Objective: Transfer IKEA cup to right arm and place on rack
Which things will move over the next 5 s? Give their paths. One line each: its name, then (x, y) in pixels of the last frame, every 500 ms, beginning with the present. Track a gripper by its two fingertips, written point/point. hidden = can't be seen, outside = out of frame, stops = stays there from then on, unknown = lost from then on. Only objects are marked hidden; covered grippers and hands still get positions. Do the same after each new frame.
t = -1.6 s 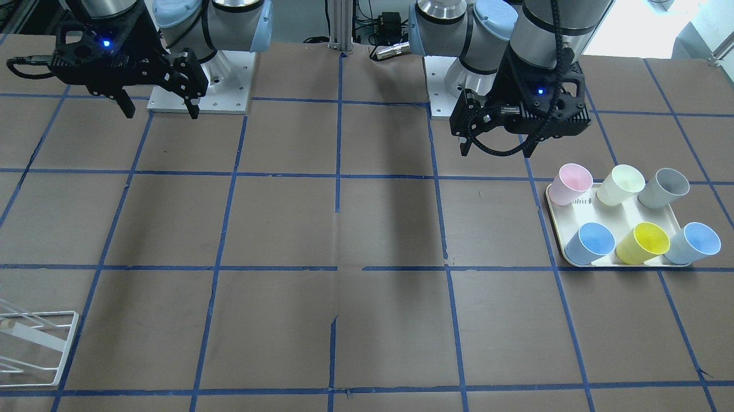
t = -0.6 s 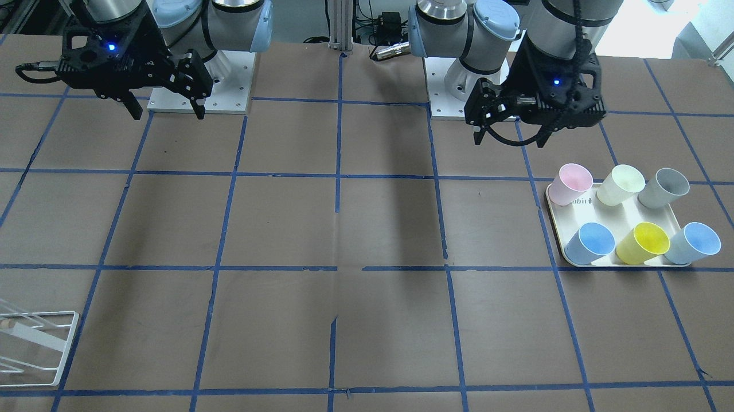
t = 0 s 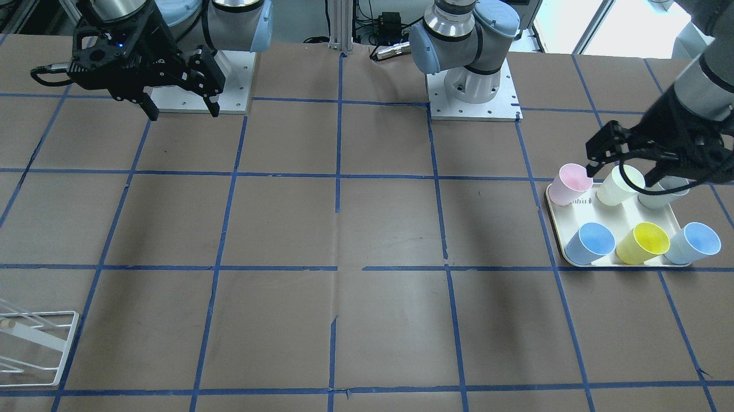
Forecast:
yellow cup: (642, 243) (642, 243) (642, 243) (642, 243) (642, 243) (642, 243) (642, 243) (640, 243) (644, 241) (620, 223) (567, 191)
robot's left gripper: (642, 181)/(589, 173) (706, 228)/(657, 217) (703, 253)/(659, 240) (688, 258)/(648, 245) (685, 258)/(645, 244) (685, 253)/(645, 240) (676, 254)/(639, 240) (663, 252)/(644, 245) (658, 249)/(657, 248) (679, 240)/(678, 239) (636, 210)/(635, 209)
robot's right gripper: (213, 115)/(159, 118) (244, 107)/(194, 119) (301, 66)/(264, 100) (298, 31)/(286, 84) (294, 19)/(299, 78) (296, 32)/(306, 84) (297, 27)/(306, 82) (296, 25)/(306, 80) (296, 25)/(306, 81) stops

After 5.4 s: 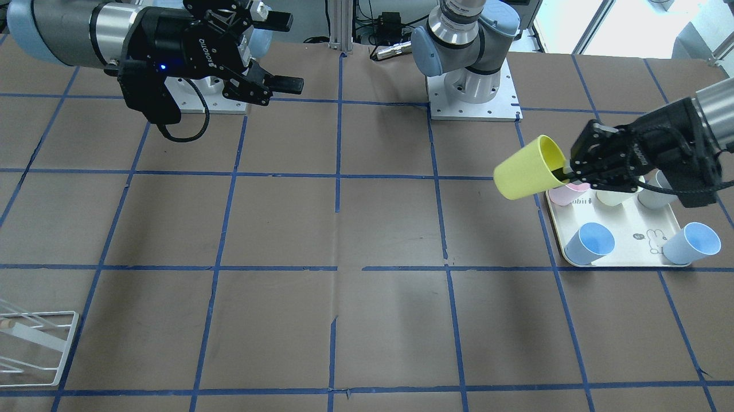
yellow cup: (530, 168) (441, 125) (389, 99) (346, 76) (340, 70) (333, 65) stops
robot's left gripper: (548, 181)/(547, 180) (454, 142)/(454, 141) (381, 112)/(381, 111) (353, 100)/(353, 98) (343, 91)/(343, 89) stops
robot's right gripper: (290, 29)/(301, 84) (274, 35)/(288, 90) (257, 59)/(275, 108) (258, 76)/(276, 118) (267, 62)/(286, 104) (292, 48)/(306, 92) (298, 46)/(311, 89) (311, 37)/(317, 85) (311, 39)/(316, 88) (314, 49)/(315, 97) (314, 45)/(315, 91)

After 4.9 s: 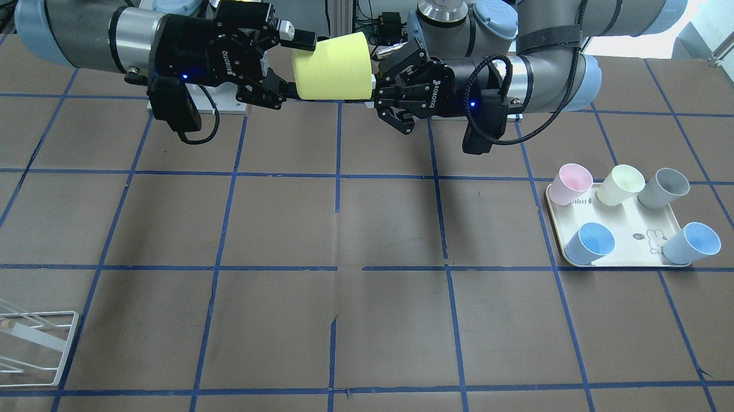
yellow cup: (334, 68) (334, 68) (331, 70) (319, 72) (267, 100) (194, 142) (112, 181) (8, 218) hidden hidden (1, 275)
robot's left gripper: (342, 93)/(342, 91) (342, 92)/(342, 90) (342, 92)/(342, 91) (342, 104)/(343, 78) (370, 126)/(373, 68) (435, 153)/(424, 115) (485, 187)/(450, 173) (514, 180)/(461, 174) (530, 154)/(473, 151) (538, 146)/(481, 145) (540, 144)/(484, 143)
robot's right gripper: (314, 47)/(315, 92) (314, 43)/(316, 87) (320, 52)/(320, 85) (312, 54)/(314, 86) (254, 73)/(262, 106) (199, 129)/(190, 147) (128, 164)/(97, 169) (13, 202)/outside outside outside outside

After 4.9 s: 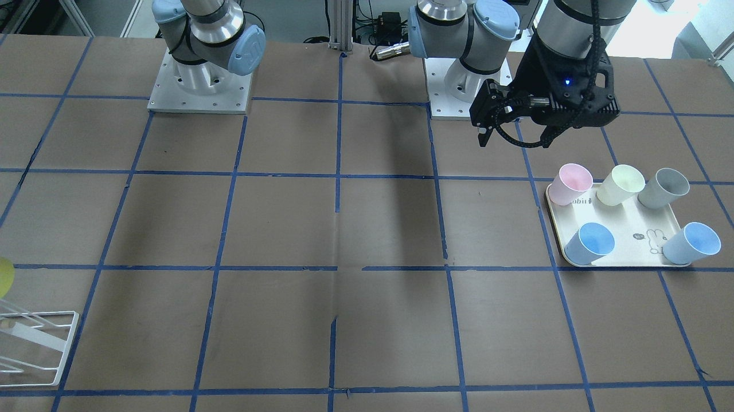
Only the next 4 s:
yellow cup: (0, 275) (5, 280) (10, 284) (15, 289) (21, 293) stops
robot's right gripper: outside outside (10, 277)/outside (21, 281)/outside (28, 282)/outside (29, 277)/outside (30, 223)/outside (104, 153)/(48, 149) (184, 121)/(129, 115)

